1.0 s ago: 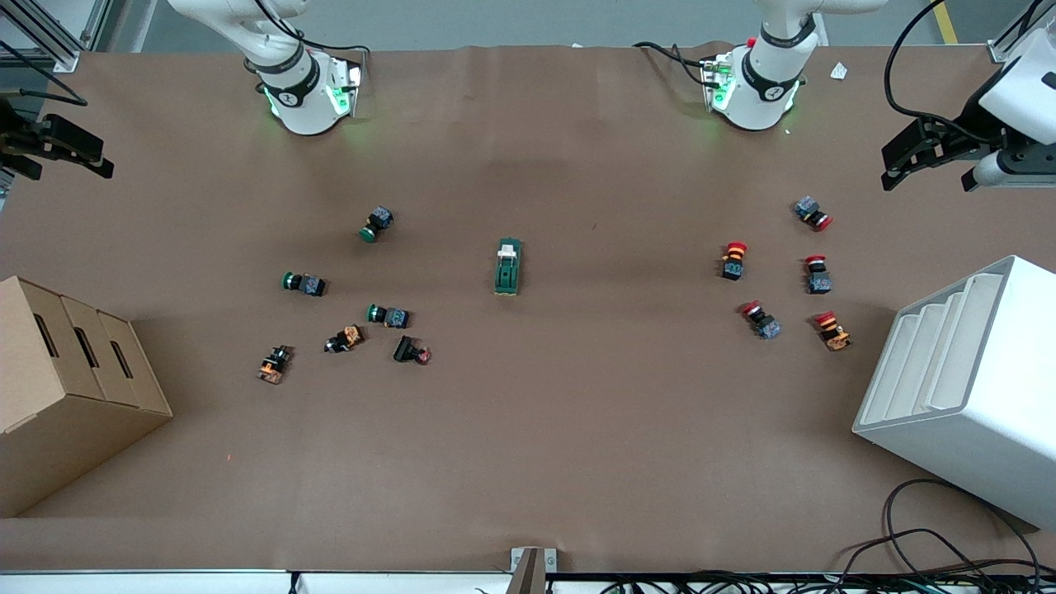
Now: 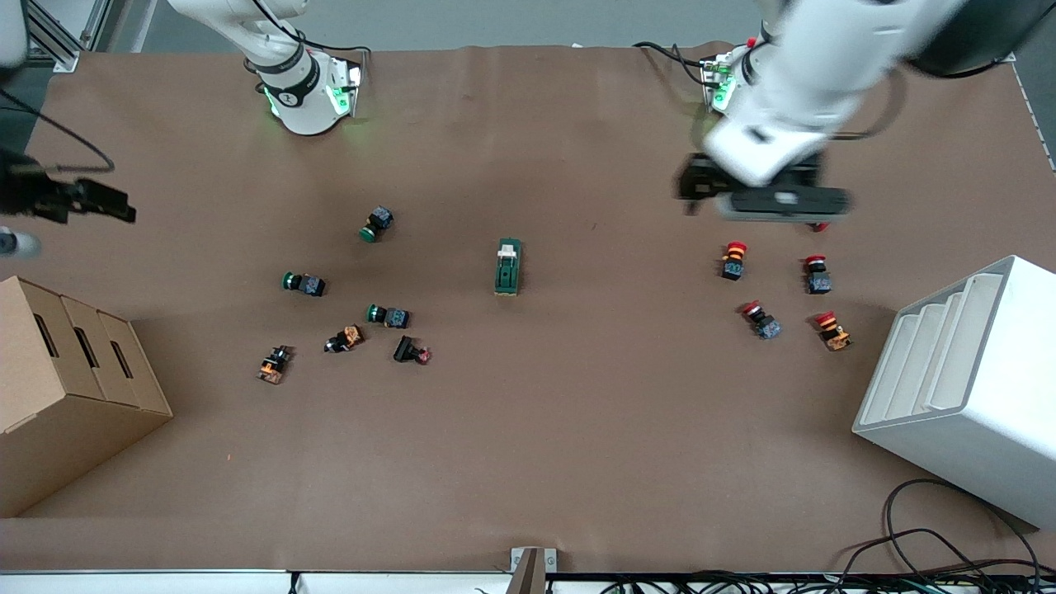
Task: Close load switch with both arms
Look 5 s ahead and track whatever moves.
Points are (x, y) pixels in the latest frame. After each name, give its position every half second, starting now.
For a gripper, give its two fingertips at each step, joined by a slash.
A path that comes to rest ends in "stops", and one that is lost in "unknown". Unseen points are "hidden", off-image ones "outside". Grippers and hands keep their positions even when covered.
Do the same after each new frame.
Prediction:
white load switch lever: (507, 252) (507, 252) (507, 252) (507, 252) (507, 253) (507, 255) (507, 256) (507, 264) (506, 273) (505, 282) (505, 285)
robot's left gripper: (693, 209)/(759, 210) (521, 205)/(576, 194) (467, 221)/(511, 208) (448, 206)/(490, 199) (465, 213)/(506, 212) (482, 237)/(522, 238) (493, 247)/(532, 250) stops
robot's right gripper: (69, 217)/(132, 217) (139, 257)/(194, 267) (308, 247)/(350, 276) (414, 239)/(447, 268) (481, 233)/(509, 261) (501, 244)/(525, 271) (508, 248)/(530, 277) (510, 253)/(532, 284) (510, 274)/(532, 306) (508, 284)/(531, 315) (489, 296)/(516, 325)

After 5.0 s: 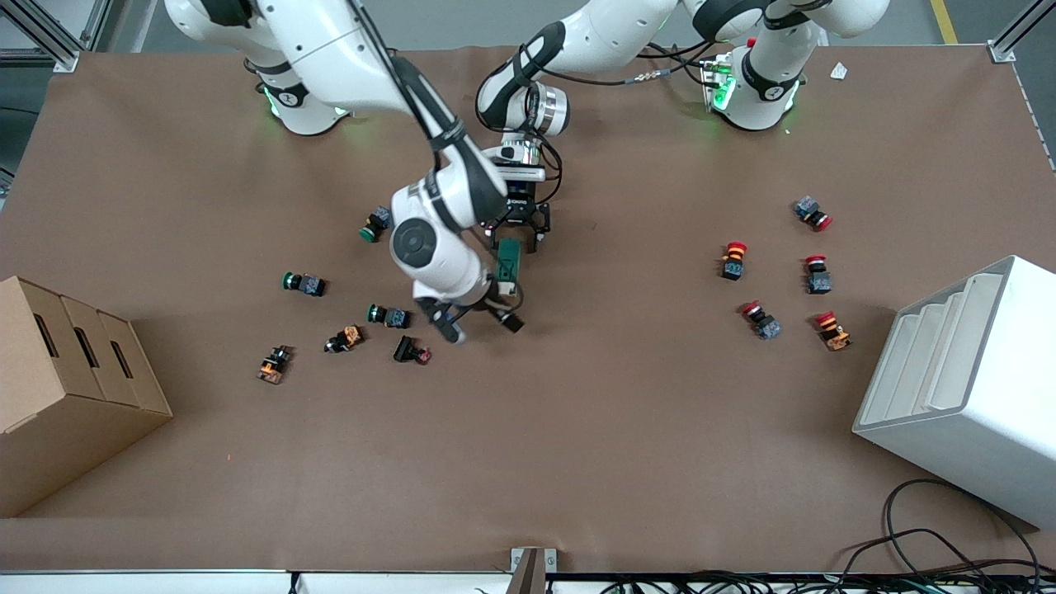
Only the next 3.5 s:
robot's left gripper: (493, 250)/(533, 253) (491, 246)/(531, 246) (473, 224)/(516, 214) (494, 223)/(543, 207) (594, 239)/(657, 228) (723, 239)/(796, 238) (814, 200)/(892, 208) (844, 178)/(920, 186)
robot's right gripper: (493, 294)/(520, 323) (345, 323)/(386, 341) (135, 306)/(190, 308) (58, 285)/(120, 287) (64, 269)/(124, 271) (65, 261)/(127, 262) (52, 225)/(115, 224) (49, 210)/(114, 210)

